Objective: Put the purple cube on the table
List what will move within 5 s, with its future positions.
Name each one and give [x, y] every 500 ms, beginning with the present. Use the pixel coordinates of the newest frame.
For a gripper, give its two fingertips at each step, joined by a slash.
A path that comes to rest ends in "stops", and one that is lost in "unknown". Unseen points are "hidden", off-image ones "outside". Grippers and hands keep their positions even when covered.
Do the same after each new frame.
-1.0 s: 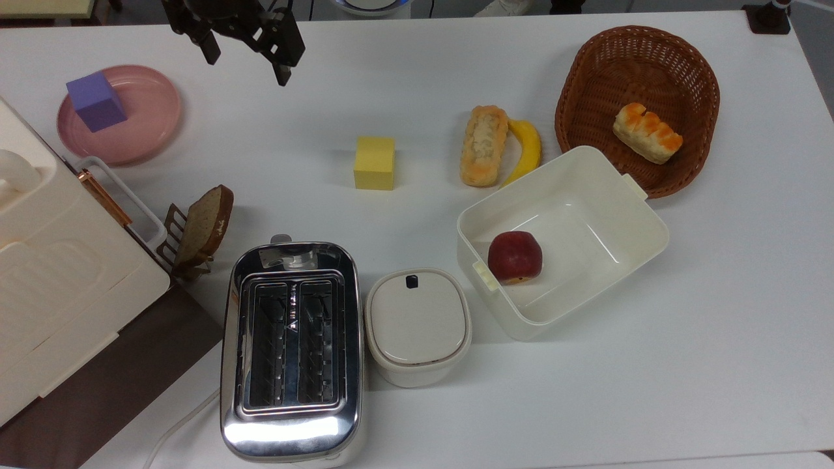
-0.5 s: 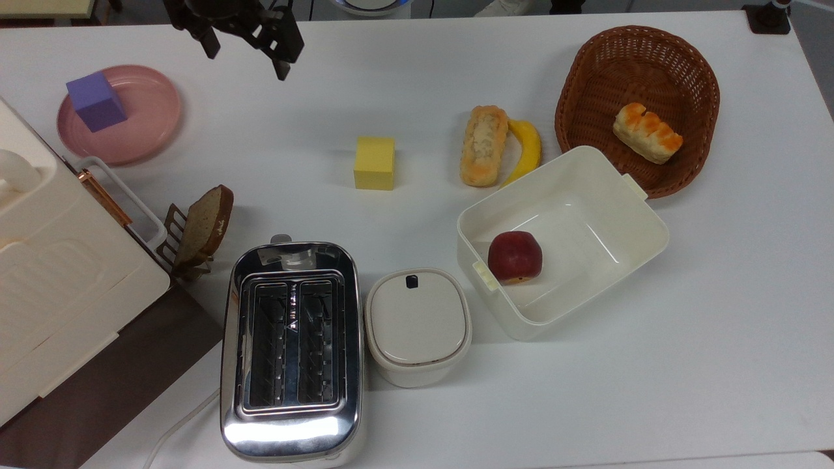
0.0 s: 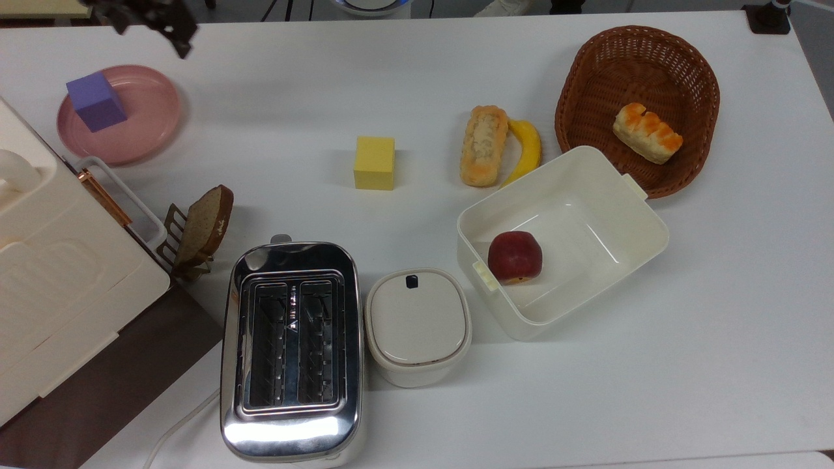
purple cube: [96, 102] [96, 102] [96, 102] [100, 100] [108, 94] [201, 109] [326, 129] [379, 134] [366, 135] [251, 153] [200, 165]
black robot gripper: [121, 34]/[184, 59] [69, 54]/[116, 87] [70, 83]/[118, 100] [72, 94]/[129, 99] [83, 96]/[134, 101] [176, 114]/[225, 122] [303, 134]/[351, 140] [355, 138]/[402, 146] [342, 139]/[390, 146] [234, 136]/[294, 147] [265, 137]/[330, 148]

